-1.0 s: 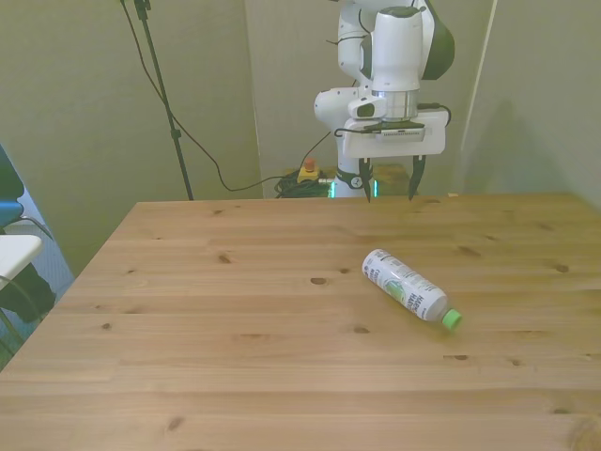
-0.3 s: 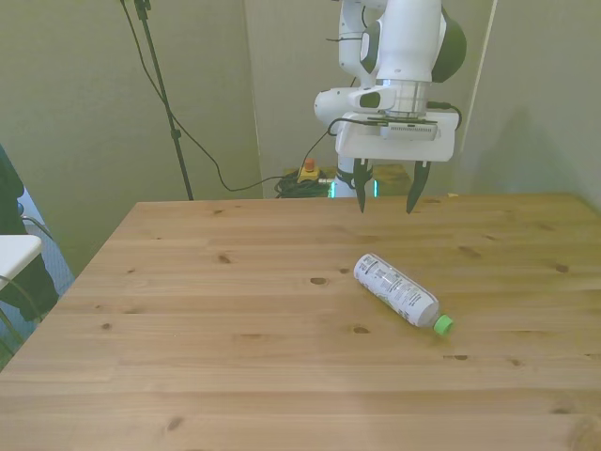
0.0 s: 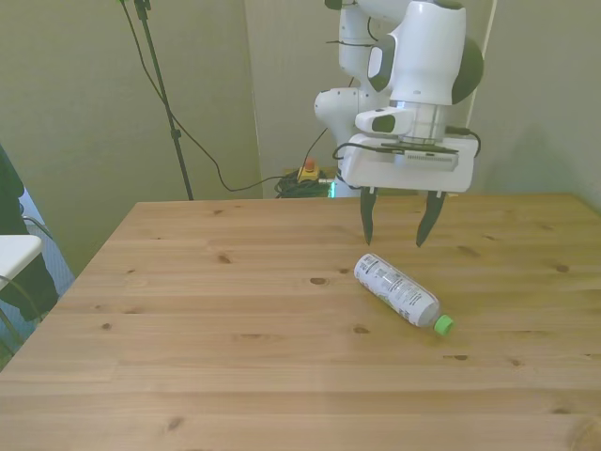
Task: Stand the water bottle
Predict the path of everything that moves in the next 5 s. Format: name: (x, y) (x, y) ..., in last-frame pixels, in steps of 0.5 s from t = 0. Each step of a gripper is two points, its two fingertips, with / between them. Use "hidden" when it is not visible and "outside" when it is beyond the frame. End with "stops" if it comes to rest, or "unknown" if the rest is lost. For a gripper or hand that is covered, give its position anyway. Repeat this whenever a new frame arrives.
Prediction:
water bottle with green cap: (401, 293) (401, 293) (401, 293) (401, 293) (401, 294) (401, 292) (410, 288) (422, 285) (389, 263) (351, 263) (309, 278)
gripper: (372, 242)/(419, 244) (401, 302)/(453, 301) (422, 326)/(471, 319) (420, 327)/(465, 319) (408, 329)/(454, 321) (415, 330)/(445, 325) (417, 325)/(431, 323) (424, 320)/(440, 323) (358, 271)/(373, 278) (346, 261)/(360, 268) (286, 256)/(298, 265)

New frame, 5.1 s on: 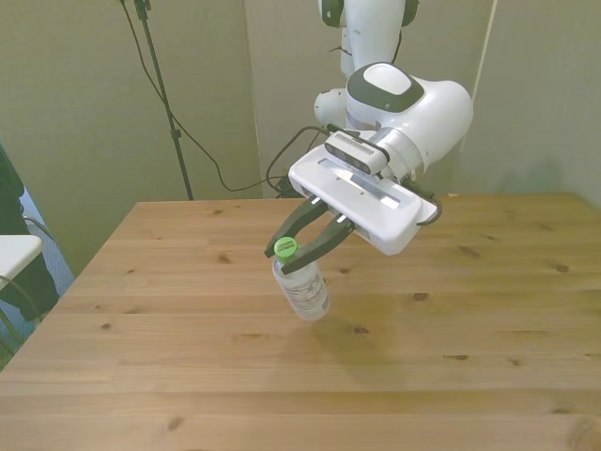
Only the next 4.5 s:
water bottle with green cap: (300, 281) (274, 290) (252, 310) (247, 352) (257, 383) (255, 390) (247, 391) (241, 391) stops
gripper: (276, 254)/(286, 264) (251, 258)/(259, 269) (224, 274)/(231, 288) (229, 326)/(236, 343) (238, 349)/(246, 366) (242, 352)/(251, 370) (241, 347)/(249, 364) (234, 324)/(255, 368) (267, 286)/(306, 334) (291, 220)/(338, 248)

